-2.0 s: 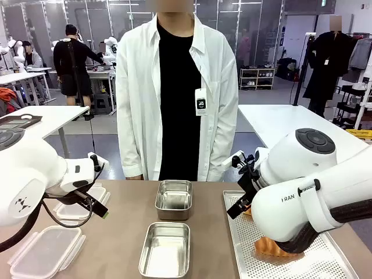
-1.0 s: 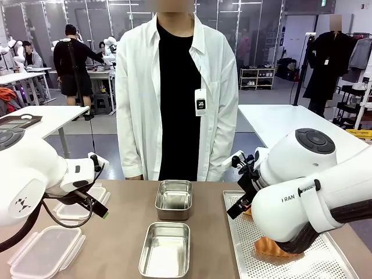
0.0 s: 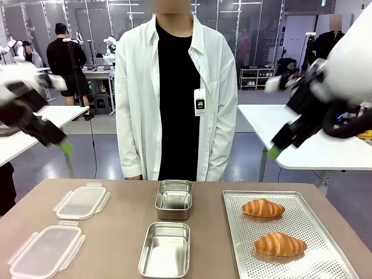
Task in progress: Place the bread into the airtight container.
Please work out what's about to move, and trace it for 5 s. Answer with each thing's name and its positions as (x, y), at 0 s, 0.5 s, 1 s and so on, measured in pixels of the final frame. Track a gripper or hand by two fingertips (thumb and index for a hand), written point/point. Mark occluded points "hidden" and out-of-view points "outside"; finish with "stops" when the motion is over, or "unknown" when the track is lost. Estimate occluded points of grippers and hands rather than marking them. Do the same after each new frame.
robot's left gripper: (69, 150)/(51, 143) outside outside stops
robot's right gripper: (297, 143)/(276, 152) outside outside outside outside outside (322, 168)/(332, 199) (301, 197)/(310, 225) (295, 210)/(303, 235) stops

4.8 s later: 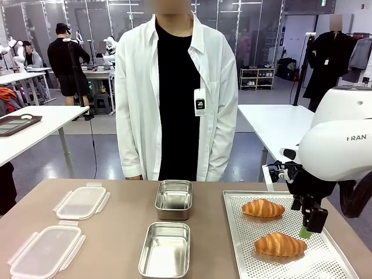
golden croissant: (280, 245) (280, 245) (280, 245) (280, 245) (280, 243) (281, 240) (278, 223) (237, 219) (191, 228) (165, 235) (165, 233)
robot's right gripper: (295, 211)/(303, 236) (289, 218)/(296, 241) (283, 230)/(289, 253) (279, 233)/(285, 256) (278, 237)/(283, 257) (279, 240)/(281, 250) (279, 224)/(280, 231) (242, 220)/(242, 227) (181, 230)/(179, 239) (168, 236)/(165, 245) (171, 233)/(168, 241)

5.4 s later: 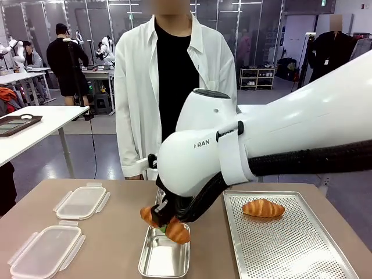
golden croissant: (166, 224) (169, 245) (168, 251) (165, 249) (168, 253) stops
clear plastic lid: (46, 252) (46, 252) (46, 252) (46, 252) (46, 252) (46, 252) (46, 252) (46, 252) (46, 252) (46, 252) (55, 249)
hand on the left: (142, 187)/(136, 196) (142, 186)/(137, 195) (142, 186)/(137, 195) (142, 186)/(137, 195) (142, 186)/(137, 195) (142, 186)/(137, 195) (142, 186)/(137, 195) (145, 185)/(140, 194) (150, 182)/(145, 189) (121, 201)/(109, 208) (92, 215)/(75, 224)
robot's right gripper: (170, 226)/(162, 231) (172, 239)/(163, 240) (181, 246)/(155, 247) (177, 242)/(147, 243) (177, 240)/(147, 241) (177, 240)/(147, 241) (177, 240)/(147, 241) (174, 226)/(142, 226) (205, 180)/(168, 180) (275, 162)/(250, 167) (311, 164)/(290, 170)

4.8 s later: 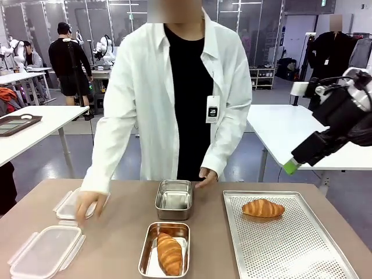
clear plastic lid: (46, 252) (68, 245) (150, 228) (165, 248) stops
hand on the left: (98, 216)/(81, 225) (84, 214)/(67, 223) (124, 214)/(115, 225) (144, 242)/(132, 253) (144, 248)/(133, 265) (166, 261)/(161, 277) (166, 237)/(162, 256) (141, 195)/(138, 205) (158, 179)/(154, 183) (156, 177)/(153, 179) (150, 179)/(147, 182)
hand on the right: (201, 176)/(196, 187) (193, 199)/(189, 215) (182, 217)/(186, 239) (185, 239)/(197, 255) (178, 236)/(191, 254) (165, 228)/(168, 239) (187, 183)/(189, 201) (245, 159)/(248, 163) (250, 180)/(254, 186) (217, 182)/(220, 190) (213, 183)/(217, 191)
robot's right gripper: (308, 164)/(287, 170) (307, 164)/(286, 170) (300, 164)/(281, 171) (279, 163)/(268, 168) outside outside outside outside outside (324, 141)/(304, 156) (286, 169)/(279, 190)

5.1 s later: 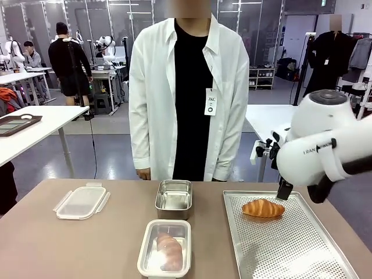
golden croissant: (263, 208) (263, 208) (263, 208) (263, 208) (263, 208) (263, 208) (263, 208) (264, 207) (265, 192) (251, 183) (214, 183)
hand on the left: (149, 180)/(145, 183) (144, 180)/(141, 184) (141, 181)/(137, 186) (142, 182)/(137, 188) (143, 183)/(138, 189) (143, 183)/(139, 189) stops
robot's right gripper: (285, 175)/(279, 196) (279, 185)/(282, 203) (275, 189)/(279, 206) (272, 190)/(277, 207) (267, 197)/(271, 214) (263, 198)/(268, 214) (263, 207)/(266, 220) (264, 210)/(265, 216) (265, 199)/(266, 202) (253, 190)/(252, 193) (214, 191)/(213, 194)

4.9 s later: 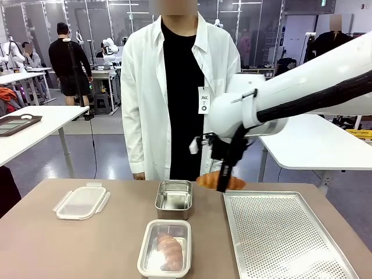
golden croissant: (220, 181) (190, 187) (178, 189) (179, 186) (177, 180) (176, 185) (176, 188) (175, 194) (172, 199) (169, 200) (169, 200)
hand on the left: (145, 181)/(141, 187) (145, 181)/(141, 187) (144, 181)/(140, 187) (144, 181)/(140, 187) (143, 180)/(139, 186) (143, 180)/(139, 186) (144, 180)/(139, 186) (143, 180)/(139, 186) (139, 181)/(135, 187) (135, 181)/(131, 187) (133, 181)/(129, 187)
hand on the right: outside (209, 183)/(213, 191) (208, 183)/(212, 191) (207, 183)/(211, 191) (206, 184)/(210, 192) (205, 184)/(209, 192) (205, 184)/(209, 192) (204, 184)/(208, 192) (201, 184)/(206, 192) (199, 184)/(203, 192) outside
robot's right gripper: (223, 190)/(222, 193) (185, 197)/(183, 200) (180, 198)/(179, 201) (181, 197)/(179, 199) (174, 184)/(170, 185) (176, 189)/(171, 189) (183, 190)/(163, 189) stops

